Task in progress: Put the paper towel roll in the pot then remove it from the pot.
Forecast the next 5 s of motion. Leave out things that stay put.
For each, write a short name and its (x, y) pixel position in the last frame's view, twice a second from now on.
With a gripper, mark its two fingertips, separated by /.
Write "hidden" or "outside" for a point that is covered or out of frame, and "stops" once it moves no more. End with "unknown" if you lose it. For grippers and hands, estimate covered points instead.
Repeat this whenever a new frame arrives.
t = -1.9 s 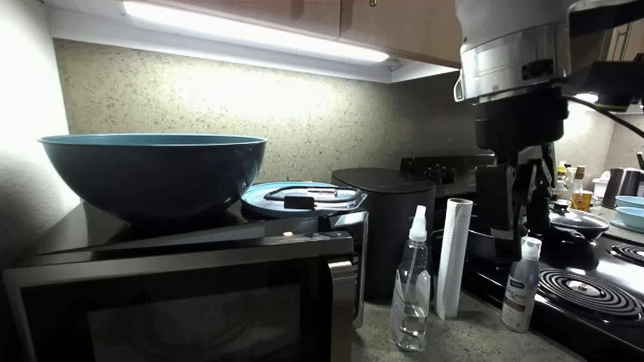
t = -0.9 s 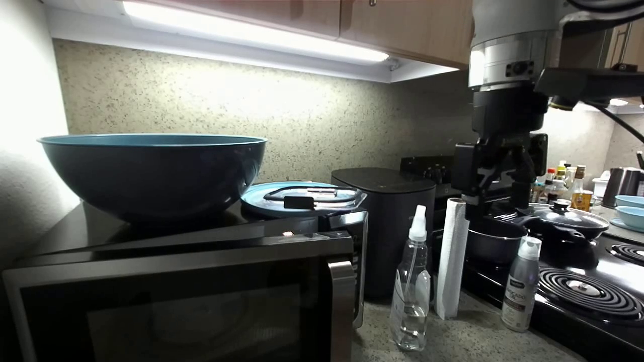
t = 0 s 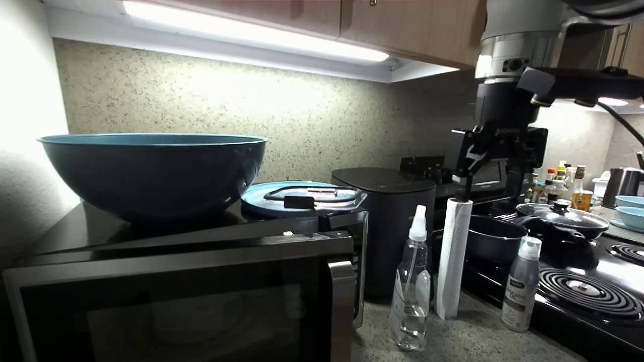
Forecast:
gripper: (511, 195)/(464, 199) (511, 195)/(464, 199) (451, 200)/(402, 195) (432, 202)/(384, 194) (440, 187)/(393, 176) (444, 187)/(398, 175) (489, 178)/(445, 163) (491, 178)/(446, 164) (493, 191)/(449, 177) (495, 194)/(451, 180) (504, 203)/(460, 189)

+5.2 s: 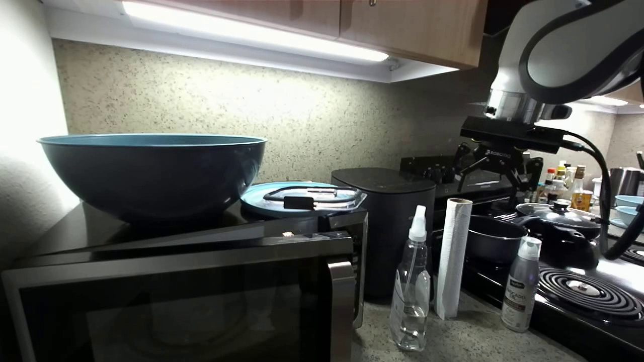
white paper towel roll: (453, 258) (453, 258) (453, 258) (453, 258) (455, 258) (455, 255) (451, 240) (450, 216) (455, 173) (468, 166) (486, 171)
gripper: (508, 204)/(463, 191) (507, 206)/(462, 193) (506, 213)/(461, 200) (506, 214)/(461, 202) (506, 223)/(464, 211) (491, 222)/(471, 216) (475, 214)/(475, 214) (467, 185)/(467, 184) (475, 146)/(474, 146) (489, 141)/(488, 140) (512, 149)/(511, 148)

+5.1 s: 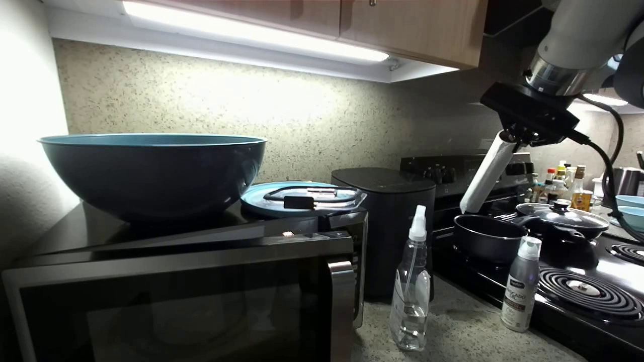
white paper towel roll: (488, 172) (495, 196) (489, 204) (488, 216) (486, 229) stops
gripper: (515, 150)/(515, 149) (526, 170)/(525, 169) (519, 178)/(518, 177) (519, 174)/(506, 166) (519, 174)/(506, 166) (521, 177)/(502, 165) (523, 195)/(487, 174) (521, 199)/(483, 179) (525, 207)/(485, 188) (520, 215)/(480, 200) (521, 222)/(481, 208)

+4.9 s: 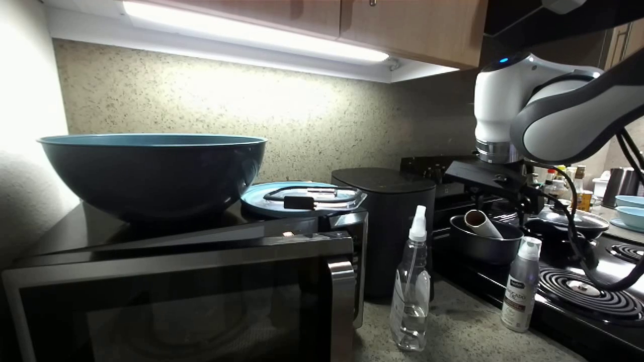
gripper: (521, 222)/(482, 208) (520, 224)/(481, 211) (519, 232)/(479, 218) (521, 232)/(481, 219) (523, 232)/(483, 218) (521, 233)/(481, 219) (506, 231)/(468, 216) (507, 231)/(469, 217) (507, 231)/(471, 217) (500, 218)/(466, 204) (501, 219)/(467, 204)

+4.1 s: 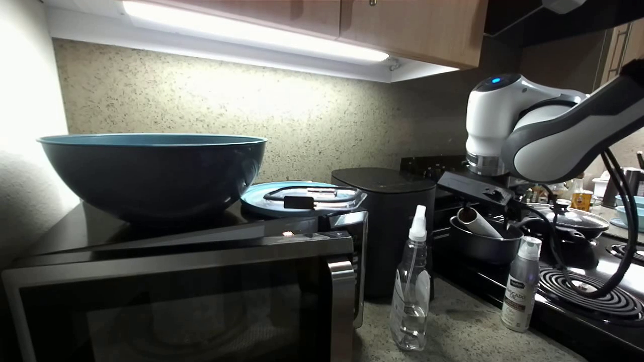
white paper towel roll: (483, 228) (483, 226) (483, 223) (483, 220) (486, 220) (480, 217) (474, 209) (469, 191) (473, 184) (481, 192) (492, 211)
gripper: (505, 227)/(469, 213) (500, 218)/(466, 204) (503, 218)/(469, 204) (504, 216)/(473, 202) (495, 213)/(481, 206) (487, 206)/(486, 206) (485, 198)/(484, 197) (481, 178)/(480, 177) (491, 166)/(491, 166) (502, 173)/(501, 173) (520, 183)/(519, 183)

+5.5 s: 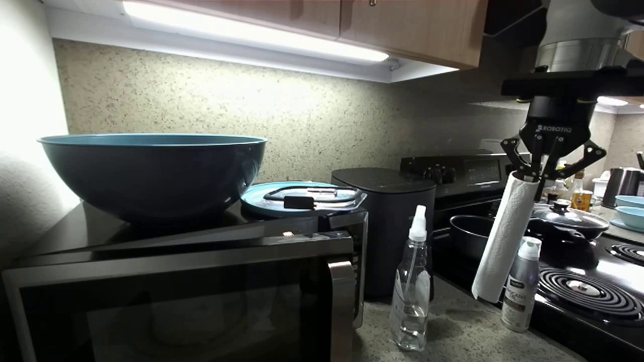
white paper towel roll: (505, 237) (505, 247) (504, 261) (509, 285) (496, 289) (495, 289) (488, 295) (481, 302) (479, 307) (480, 312) (480, 315)
gripper: (536, 200)/(535, 199) (535, 206)/(534, 206) (529, 219)/(528, 219) (526, 225)/(520, 224) (540, 224)/(504, 218) (542, 224)/(502, 217) (542, 224)/(502, 217) (543, 213)/(487, 203) stops

